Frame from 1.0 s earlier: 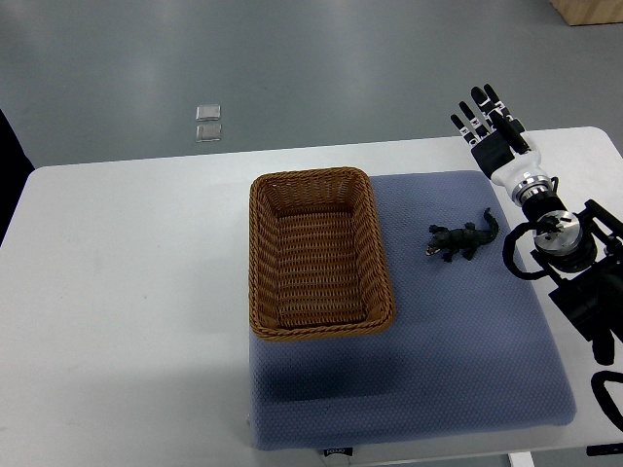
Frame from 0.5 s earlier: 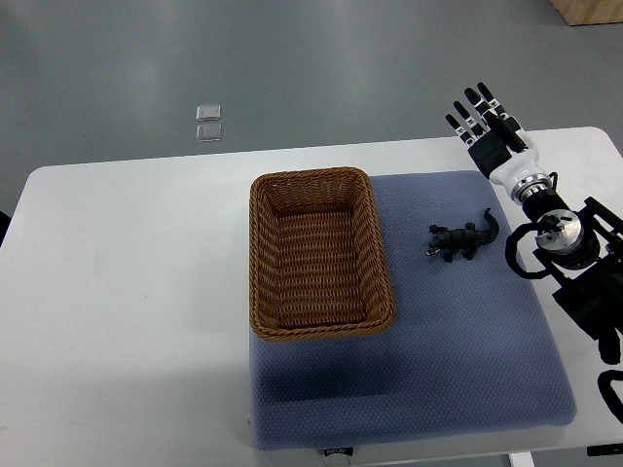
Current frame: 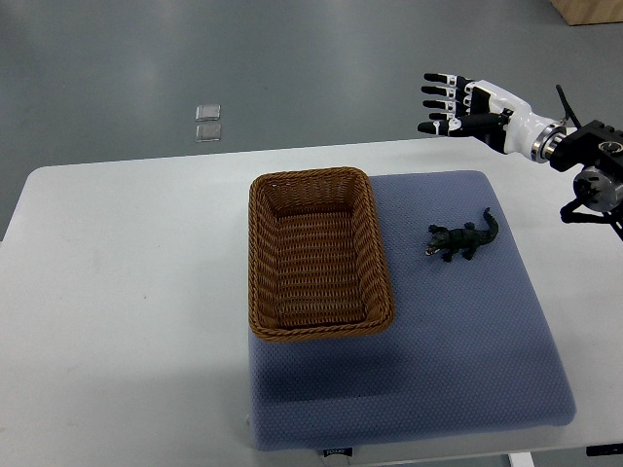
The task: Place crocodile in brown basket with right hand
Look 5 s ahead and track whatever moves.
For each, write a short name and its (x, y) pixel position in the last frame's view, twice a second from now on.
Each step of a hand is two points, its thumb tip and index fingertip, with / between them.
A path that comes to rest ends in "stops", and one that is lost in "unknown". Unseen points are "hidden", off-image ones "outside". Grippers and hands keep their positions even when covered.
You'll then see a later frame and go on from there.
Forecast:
dark green toy crocodile: (463, 238) (463, 238) (463, 238) (464, 239) (466, 241) (467, 242) (458, 203) (449, 163) (380, 177) (325, 224) (323, 238)
right robot hand: (420, 127)/(425, 77) (460, 189)/(428, 143) (472, 229)/(432, 188) (470, 245)/(431, 211) (468, 248)/(434, 220) (465, 250)/(437, 229) (458, 209)/(425, 188) (450, 168)/(413, 148) (380, 183)/(347, 163) (322, 230)/(295, 208) (321, 245)/(290, 222)

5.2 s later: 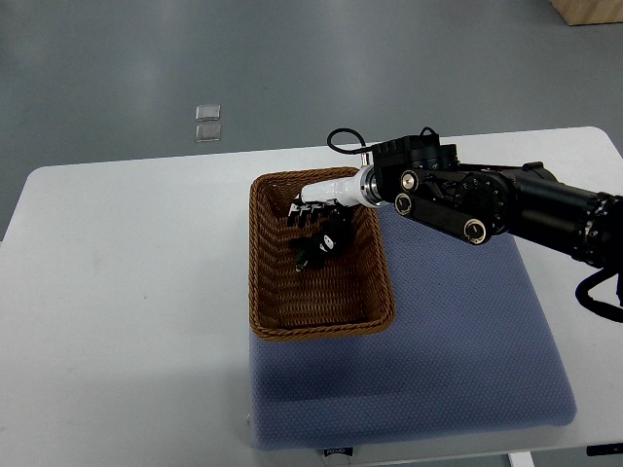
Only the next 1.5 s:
right robot hand: (323, 248)/(289, 225) (338, 172)/(310, 118) (411, 102)/(401, 50) (497, 94)/(483, 62)

